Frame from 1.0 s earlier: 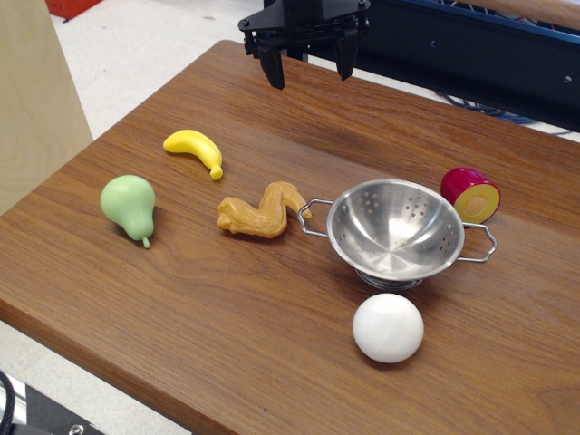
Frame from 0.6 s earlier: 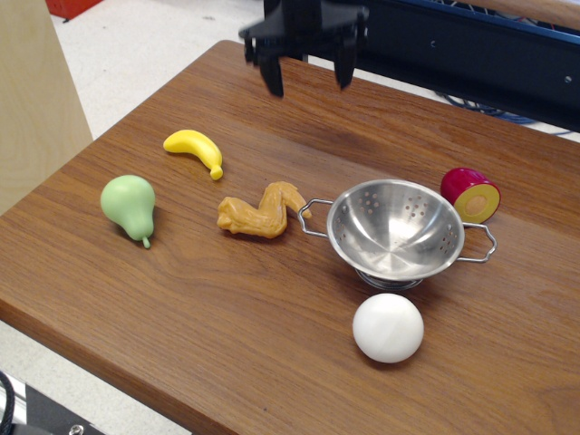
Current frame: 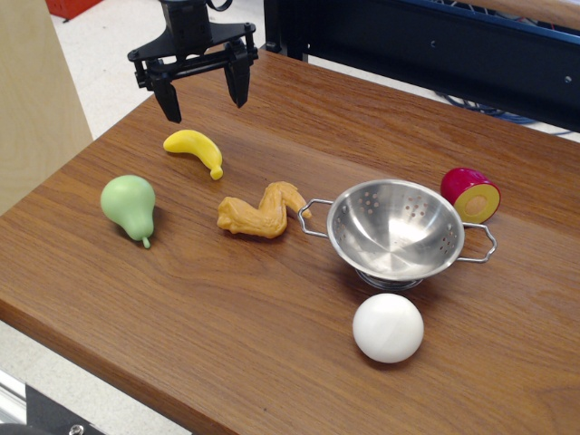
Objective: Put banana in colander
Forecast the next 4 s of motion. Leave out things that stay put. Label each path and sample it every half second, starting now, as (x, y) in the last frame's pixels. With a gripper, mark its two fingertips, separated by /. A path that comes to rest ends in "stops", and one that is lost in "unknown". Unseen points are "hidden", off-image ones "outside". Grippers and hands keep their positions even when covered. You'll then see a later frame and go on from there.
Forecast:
yellow toy banana: (198, 150) (198, 150) (198, 150) (202, 141) (206, 133) (250, 106) (314, 130) (354, 182) (394, 235)
black robot gripper: (176, 121)/(241, 107) (153, 146)/(216, 127) (177, 163)/(237, 142) (190, 158)/(234, 144) (204, 153)/(231, 145) (246, 128)/(279, 119) (304, 157)/(345, 150) (332, 193)/(393, 187) (361, 229)/(441, 224)

